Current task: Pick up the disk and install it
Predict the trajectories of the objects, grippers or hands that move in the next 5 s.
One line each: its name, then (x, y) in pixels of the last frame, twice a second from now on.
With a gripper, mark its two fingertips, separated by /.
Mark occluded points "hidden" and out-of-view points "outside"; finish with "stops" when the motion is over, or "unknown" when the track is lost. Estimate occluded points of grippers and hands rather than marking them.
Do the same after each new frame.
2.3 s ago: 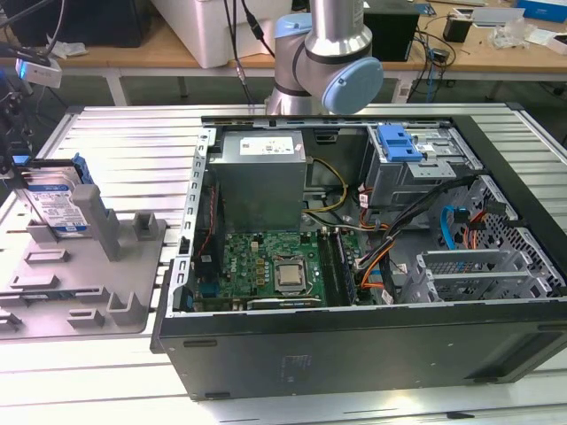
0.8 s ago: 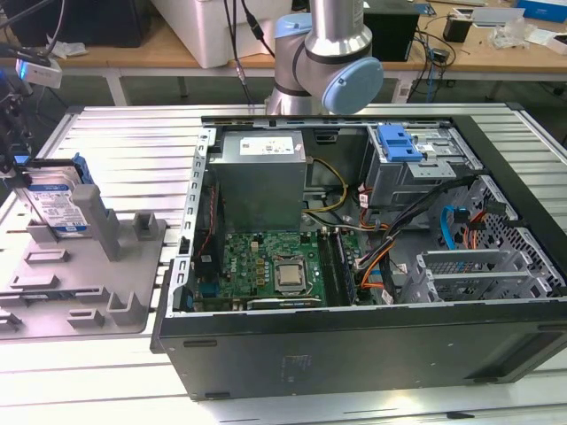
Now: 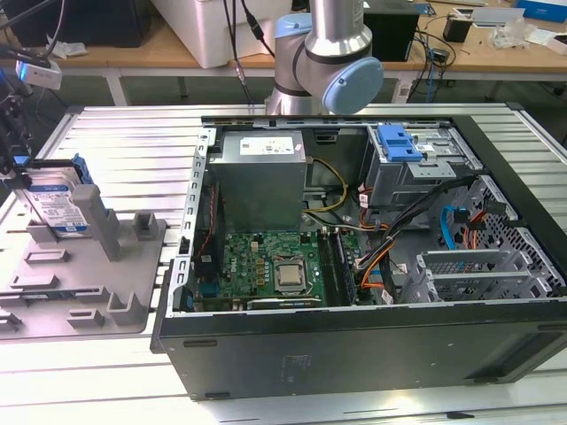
gripper: (28, 176)/(19, 190) (28, 177)/(19, 190) (27, 178)/(20, 190) (27, 178)/(20, 191) (27, 178)/(20, 191) (27, 178)/(20, 191) (27, 178)/(20, 190) (26, 176)/(18, 189) (25, 174)/(17, 187) (22, 170)/(14, 183) (20, 167)/(12, 179)

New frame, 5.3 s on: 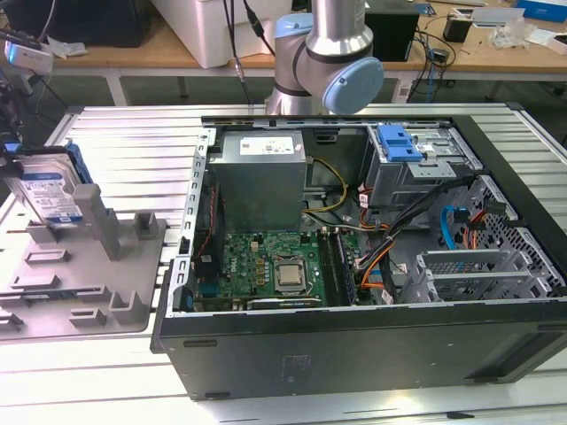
hard disk in blue caddy: (51, 188) (48, 184) (45, 180) (42, 175) (39, 170) (35, 165) (32, 160) (29, 155) (25, 148) (22, 142) (18, 136)
gripper: (18, 165)/(10, 177) (15, 159)/(6, 172) (12, 156)/(3, 168) (9, 150)/outside (4, 144)/outside (1, 139)/outside outside outside outside outside outside

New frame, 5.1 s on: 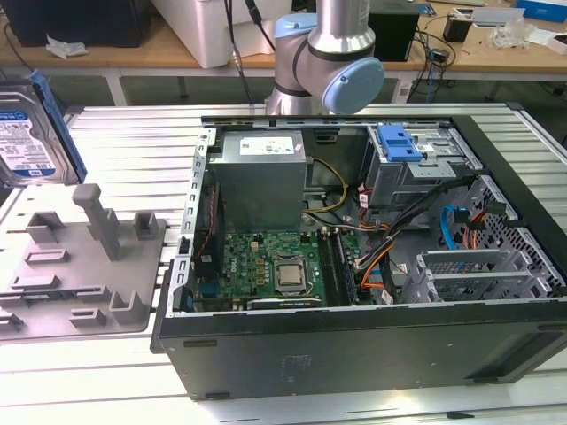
hard disk in blue caddy: (18, 135) (15, 130) (11, 124) (8, 120) (4, 114) (2, 108) (0, 102) (0, 98) stops

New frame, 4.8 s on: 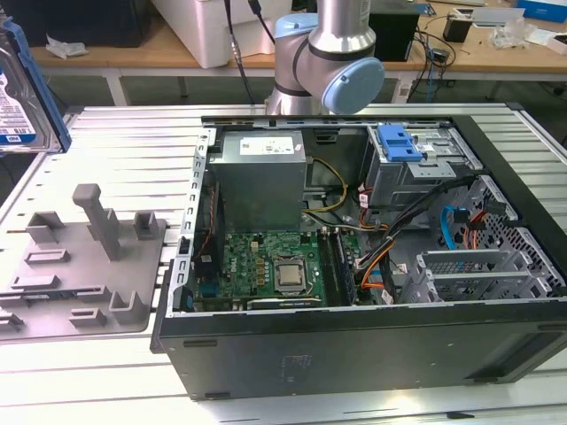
hard disk in blue caddy: (0, 96) (0, 94) (2, 93) (6, 93) (14, 95) (23, 96) (33, 98) (42, 100) (56, 101) (71, 102) (84, 103)
gripper: outside outside outside outside outside outside outside outside (9, 62)/outside (25, 63)/(13, 76) (40, 63)/(28, 76)

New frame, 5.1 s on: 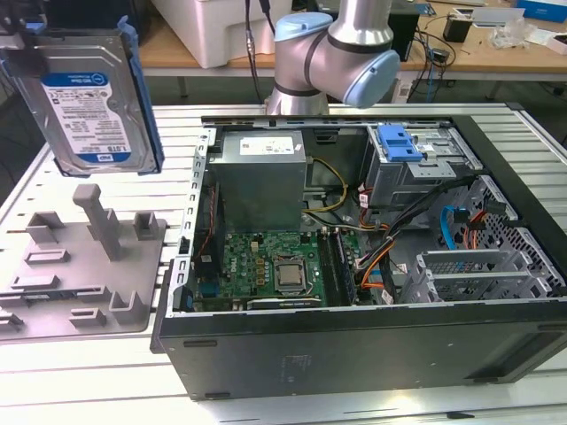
hard disk in blue caddy: (87, 104) (104, 105) (121, 106) (138, 107) (160, 109) (189, 114) (218, 120) (247, 128) (277, 137) (307, 146) (336, 154)
gripper: (47, 63)/(36, 76) (65, 64)/(54, 77) (82, 64)/(73, 78) (102, 64)/(93, 78) (121, 65)/(114, 79) (160, 70)/(155, 85) (180, 74)/(177, 89) (211, 83)/(210, 99) (236, 90)/(237, 107) (259, 96)/(261, 115) (299, 105)/(305, 125)

